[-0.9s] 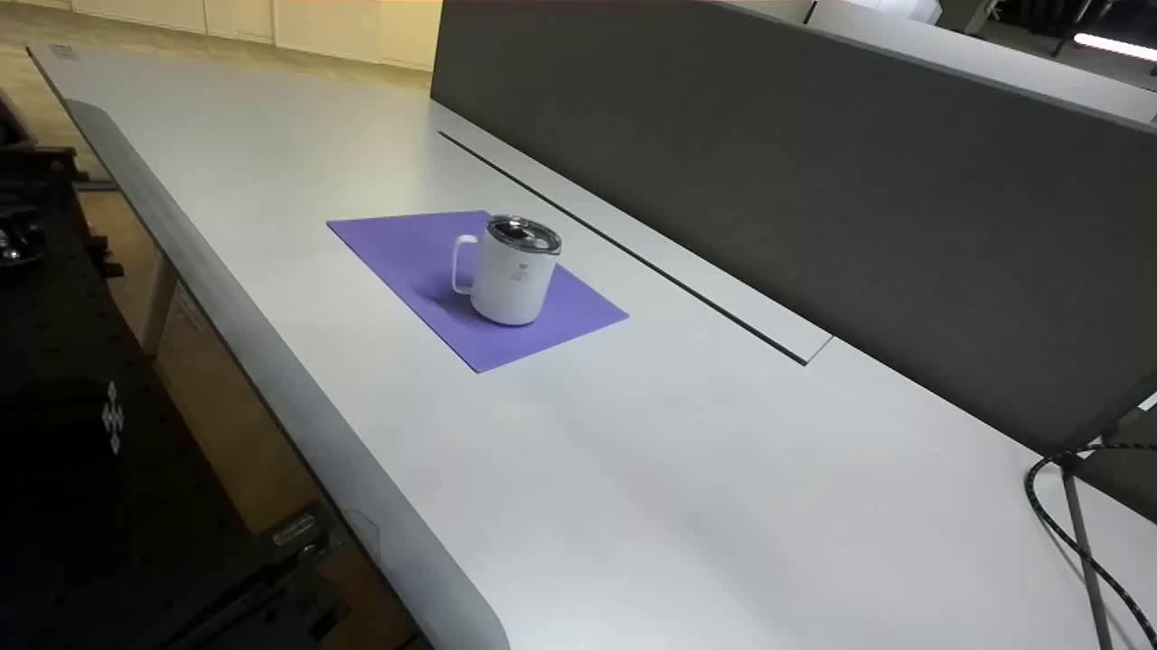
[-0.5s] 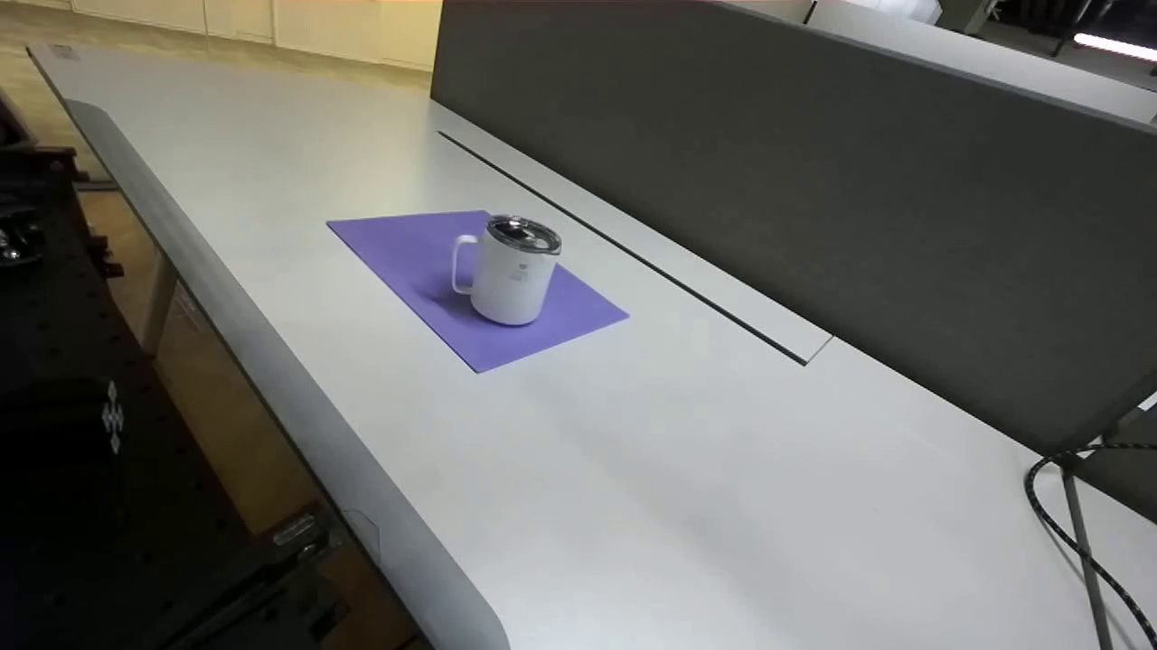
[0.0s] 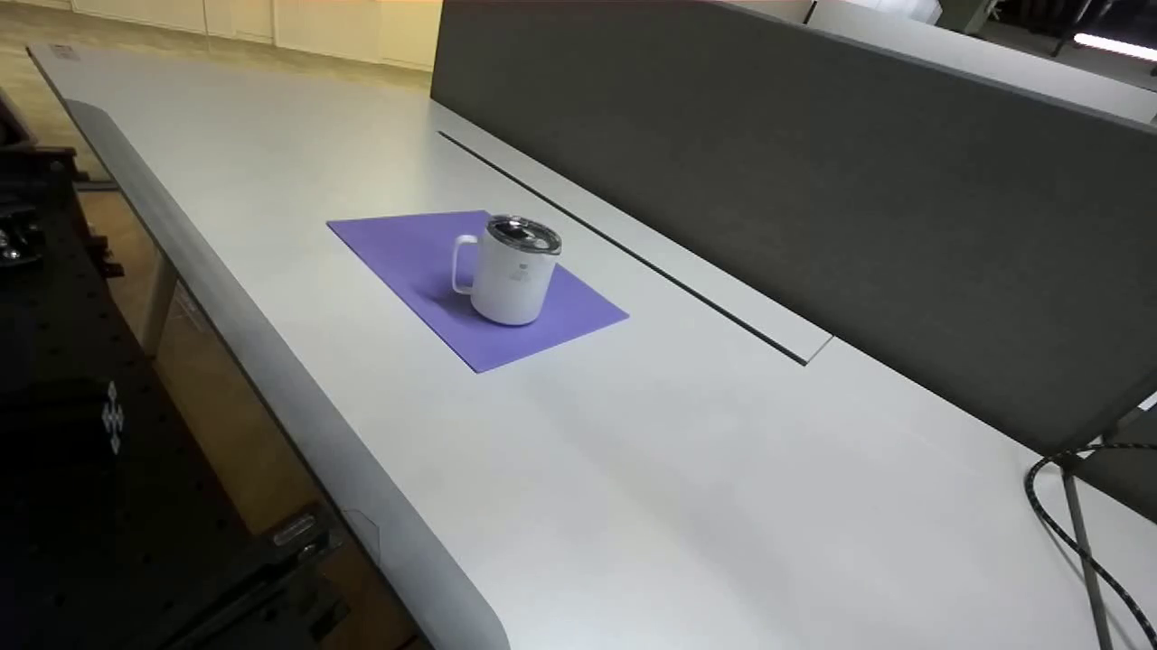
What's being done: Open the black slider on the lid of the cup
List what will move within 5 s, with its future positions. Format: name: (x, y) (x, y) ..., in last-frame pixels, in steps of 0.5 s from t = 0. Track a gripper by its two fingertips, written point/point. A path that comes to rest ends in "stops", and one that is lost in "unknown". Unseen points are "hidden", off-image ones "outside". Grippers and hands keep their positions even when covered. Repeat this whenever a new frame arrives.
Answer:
black robot gripper: outside (571, 70)/(604, 99) (539, 168)/(544, 177) (522, 197)/(524, 206) (509, 217)/(509, 226) (506, 221)/(504, 230) (510, 223)/(508, 232) (518, 226)/(517, 235) (519, 223)/(518, 232) (509, 216)/(507, 225) (503, 214)/(501, 223)

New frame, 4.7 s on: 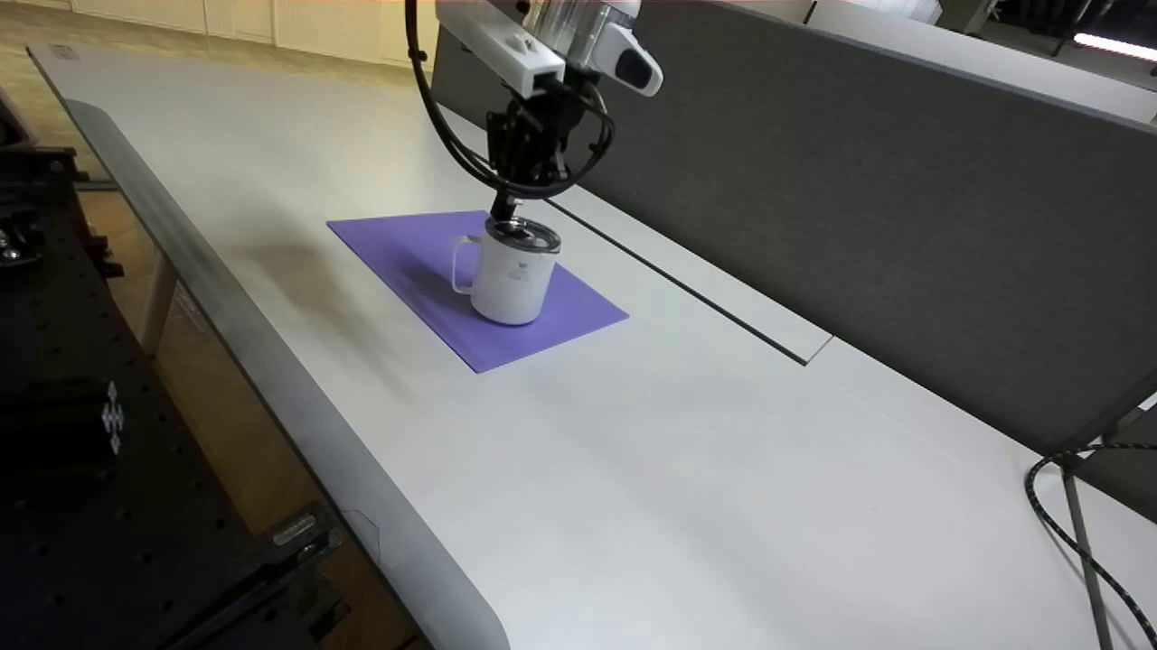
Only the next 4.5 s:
black robot gripper: (503, 213)/(501, 222) (504, 214)/(502, 223) (505, 215)/(503, 224) (507, 218)/(505, 227) (508, 222)/(506, 231) (509, 221)/(508, 230) (514, 214)/(515, 223) (527, 196)/(534, 207) (568, 143)/(595, 163) (571, 105)/(634, 141)

